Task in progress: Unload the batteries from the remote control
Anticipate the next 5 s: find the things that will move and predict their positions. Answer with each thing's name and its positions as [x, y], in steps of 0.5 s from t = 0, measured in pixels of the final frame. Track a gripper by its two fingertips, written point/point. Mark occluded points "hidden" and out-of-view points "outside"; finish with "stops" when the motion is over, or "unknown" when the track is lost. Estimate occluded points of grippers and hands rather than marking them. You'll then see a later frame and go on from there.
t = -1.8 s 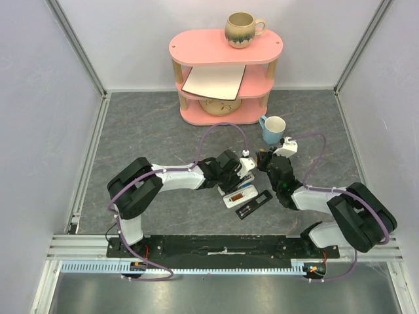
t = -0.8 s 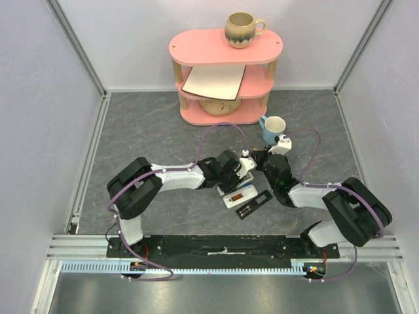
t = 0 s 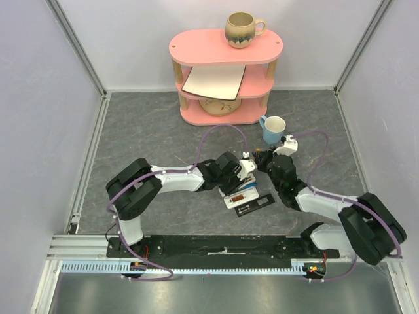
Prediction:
slim white remote: [238, 184] [216, 181] [192, 160] [189, 164] [189, 169] stops
wide white remote: [241, 198] [241, 198] [241, 198] [241, 198] [241, 198] [241, 198] [241, 198] [240, 195] [239, 190] stops
black remote: [255, 205] [255, 205] [255, 205] [255, 205] [255, 205] [255, 205] [255, 205] [260, 206] [262, 206] stops
orange-handled screwdriver: [253, 160] [250, 156] [251, 157] [252, 159] [255, 160] [262, 163] [266, 167] [269, 169] stops
blue battery: [245, 182] [240, 176] [237, 172] stops
robot's left gripper: [232, 184]/[236, 190] [209, 180]/[214, 186] [186, 162]/[193, 165] [182, 167]/[189, 169] [180, 168]/[195, 172] [207, 176]/[220, 186] [229, 209]/[239, 223] [239, 203]/[250, 216] [238, 197]/[251, 211] [244, 201]/[253, 213] [248, 209]/[254, 216]
robot's right gripper: [255, 152]/[256, 152] [256, 142]/[257, 142] [256, 144]/[256, 144] [257, 147]/[257, 147] [259, 147]/[260, 147] [266, 150]/[266, 150] [272, 154]/[272, 154] [275, 154]/[276, 155] [276, 156]/[277, 156] [277, 156]/[277, 156] [275, 159]/[275, 159]

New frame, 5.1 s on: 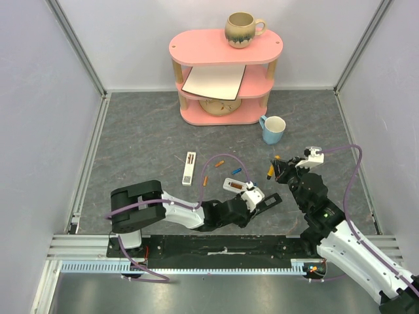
black remote: [264, 205] [250, 203] stops
orange-handled screwdriver: [270, 172] [258, 183] [250, 187] [247, 190] [247, 189] [244, 188] [241, 186] [230, 186] [223, 187] stops
blue battery: hidden [250, 177] [252, 166] [253, 157] [254, 152] [254, 150] stops
robot's left gripper: [248, 209]/[254, 216] [232, 208]/[241, 216] [229, 208]/[239, 218] [233, 210]/[240, 216] [223, 208]/[237, 221] [232, 188]/[243, 200] [242, 198]/[242, 198] [229, 195]/[229, 195] [220, 198]/[220, 198] [221, 199]/[221, 199] [222, 201]/[222, 201]
robot's right gripper: [275, 159]/[275, 159] [259, 170]/[260, 170] [250, 174]/[250, 174] [246, 179]/[246, 179] [247, 177]/[247, 177] [246, 174]/[246, 174] [242, 174]/[243, 174] [230, 171]/[242, 165] [228, 174]/[233, 168] [225, 179]/[226, 176] [227, 178]/[227, 178]

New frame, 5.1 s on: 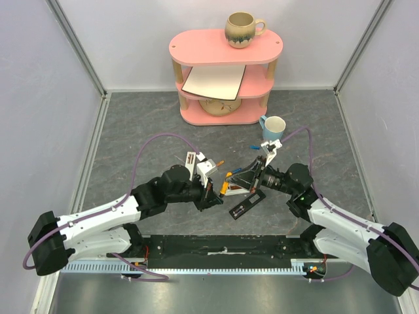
orange-handled screwdriver: [223, 189] [224, 190] [226, 190] [244, 182] [252, 181] [253, 186] [250, 191] stops
robot's left gripper: [223, 200]/[223, 200] [223, 201]/[223, 201] [221, 197]/[226, 205] [218, 198]/[229, 210] [231, 206]/[242, 220] [231, 205]/[241, 216] stops
robot's right gripper: [227, 178]/[227, 178] [225, 181]/[227, 176] [226, 180]/[226, 180] [247, 170]/[247, 170] [256, 170]/[256, 169] [256, 175]/[257, 175] [251, 182]/[251, 182] [252, 181]/[252, 181] [253, 183]/[253, 183] [251, 183]/[251, 183] [248, 180]/[249, 180]

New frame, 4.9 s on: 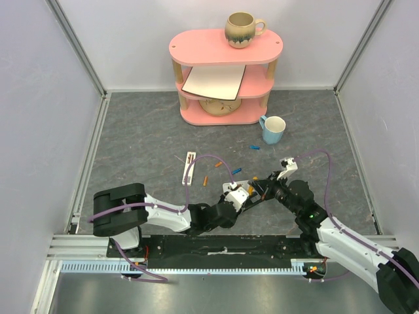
orange-handled screwdriver: [250, 191] [246, 193] [242, 190] [241, 186] [246, 189] [245, 194] [241, 197] [238, 198] [244, 191] [250, 190] [253, 190]
robot's left gripper: [232, 208]/[238, 214] [232, 207]/[239, 214] [225, 208]/[237, 220] [216, 200]/[229, 210] [219, 204]/[231, 213] [221, 203]/[232, 211] [218, 198]/[229, 207] [214, 197]/[226, 205] [218, 203]/[228, 211] [228, 203]/[237, 211] [235, 205]/[244, 214]
robot's right gripper: [250, 182]/[251, 182] [244, 185]/[244, 185] [243, 182]/[244, 182] [243, 174]/[243, 174] [249, 178]/[249, 178] [246, 184]/[247, 184] [242, 187]/[243, 187] [238, 187]/[239, 187] [243, 180]/[244, 180] [254, 180]/[254, 180] [256, 180]/[256, 180]

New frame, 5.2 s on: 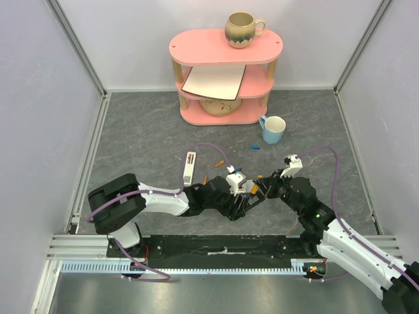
orange-handled screwdriver: [254, 190] [255, 190] [257, 195] [256, 202] [255, 203] [259, 202] [261, 198] [261, 201] [259, 202] [258, 201] [255, 201]
black battery: hidden hidden hidden [246, 218] [247, 218] [253, 218] [255, 218] [255, 218] [254, 218] [254, 218] hidden
robot's left gripper: [235, 205]/[245, 214] [239, 216]/[247, 225] [241, 217]/[248, 225] [240, 217]/[242, 218] [242, 219]/[242, 219] [252, 225]/[252, 225] [250, 225]/[250, 225] [250, 223]/[250, 223] stops
robot's right gripper: [256, 180]/[257, 179] [258, 180]/[258, 180] [259, 184]/[260, 184] [256, 194]/[257, 194] [256, 194]/[256, 194] [261, 192]/[261, 192] [263, 188]/[263, 188] [263, 191]/[263, 191] [261, 193]/[261, 193] [258, 192]/[258, 192] [256, 191]/[257, 191]

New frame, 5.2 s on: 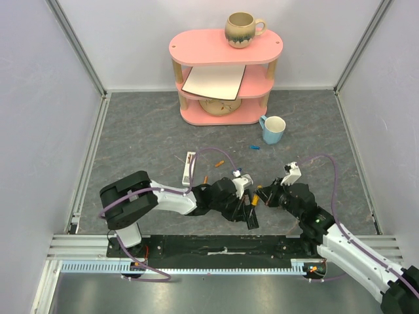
orange-handled screwdriver: [254, 201] [252, 189] [254, 187] [262, 189] [265, 191] stops
robot's left gripper: [245, 219]/[245, 219] [230, 194]/[243, 206] [202, 179]/[220, 191] [200, 184]/[219, 196] [201, 185]/[219, 197] [201, 182]/[219, 192] [178, 174]/[195, 175] [154, 162]/[171, 158] [144, 151]/[163, 146] [143, 145]/[162, 144] [152, 149]/[170, 151]
robot's right gripper: [256, 191]/[256, 191] [254, 178]/[254, 178] [253, 176]/[253, 175] [264, 178]/[264, 178] [255, 174]/[274, 174] [258, 167]/[279, 167] [259, 168]/[280, 168] [264, 166]/[286, 166] [273, 161]/[295, 163] [281, 158]/[304, 161] [285, 160]/[308, 164]

